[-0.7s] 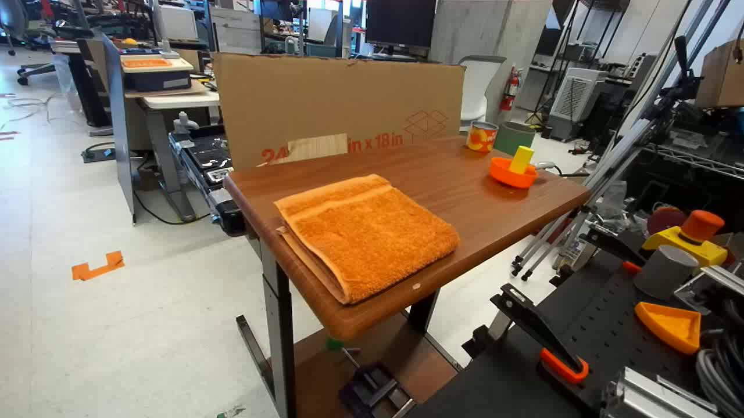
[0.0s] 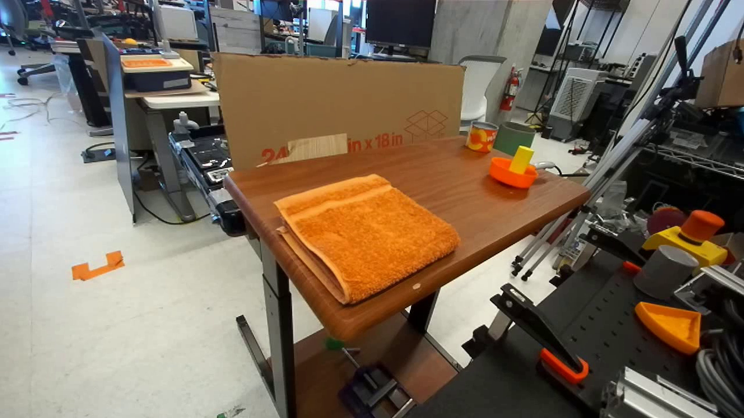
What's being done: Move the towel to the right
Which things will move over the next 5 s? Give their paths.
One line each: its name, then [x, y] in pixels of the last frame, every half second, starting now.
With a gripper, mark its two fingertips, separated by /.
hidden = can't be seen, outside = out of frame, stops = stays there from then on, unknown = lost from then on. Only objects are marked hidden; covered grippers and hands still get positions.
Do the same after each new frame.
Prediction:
orange folded towel: [366, 233] [366, 233] [366, 233] [366, 233] [372, 231] [392, 221] [421, 208] [450, 197] stops
black robot gripper: outside outside [527, 53]/[572, 71] [421, 155]/[476, 152] [388, 215]/[442, 200] [398, 222]/[443, 206] [420, 218]/[458, 204] [446, 206]/[481, 194] [445, 206]/[481, 192] [444, 206]/[480, 192] [452, 201]/[492, 189]

